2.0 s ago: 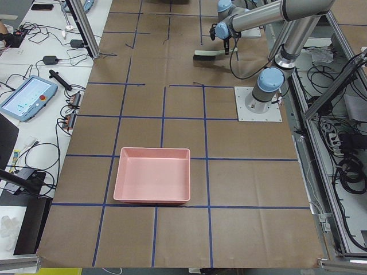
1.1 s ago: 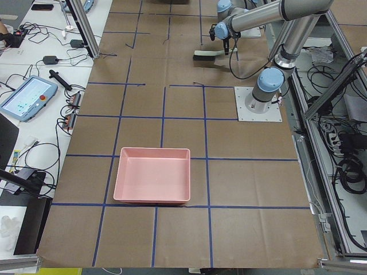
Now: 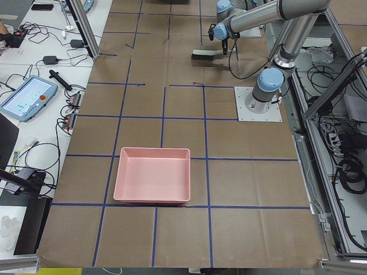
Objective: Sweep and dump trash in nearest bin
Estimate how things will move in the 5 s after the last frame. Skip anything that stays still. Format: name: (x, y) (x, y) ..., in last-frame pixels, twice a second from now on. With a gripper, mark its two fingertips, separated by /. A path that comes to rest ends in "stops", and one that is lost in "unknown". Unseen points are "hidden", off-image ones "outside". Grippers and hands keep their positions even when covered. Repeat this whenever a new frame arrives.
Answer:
robot's left gripper: (225, 55)/(225, 53) (223, 58)/(223, 52) (222, 56)/(221, 49) (217, 48)/(217, 39) (212, 45)/(211, 35) (195, 44)/(197, 33) (186, 45)/(187, 34) (183, 49)/(185, 39) stops

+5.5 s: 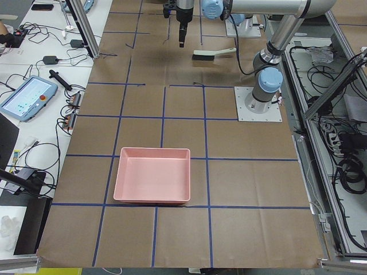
pale green dustpan: hidden hidden hidden (151, 3) (150, 9) (149, 15) (149, 31) (149, 45) (149, 48) (148, 50) (147, 53)
robot's right gripper: outside outside outside outside outside (169, 15)/(168, 12) (170, 32)/(170, 29) (170, 45)/(170, 42) (170, 51)/(170, 48) (169, 52)/(169, 48) (165, 52)/(165, 49)

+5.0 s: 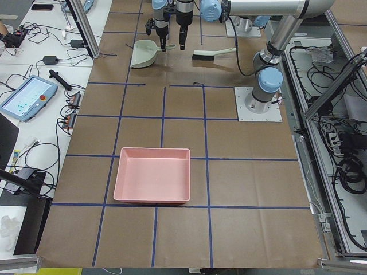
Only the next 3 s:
robot's right gripper: (165, 52)/(165, 49) (164, 52)/(164, 49) (163, 50)/(164, 41) (167, 39)/(168, 30) (173, 22)/(173, 13) (179, 5)/outside outside

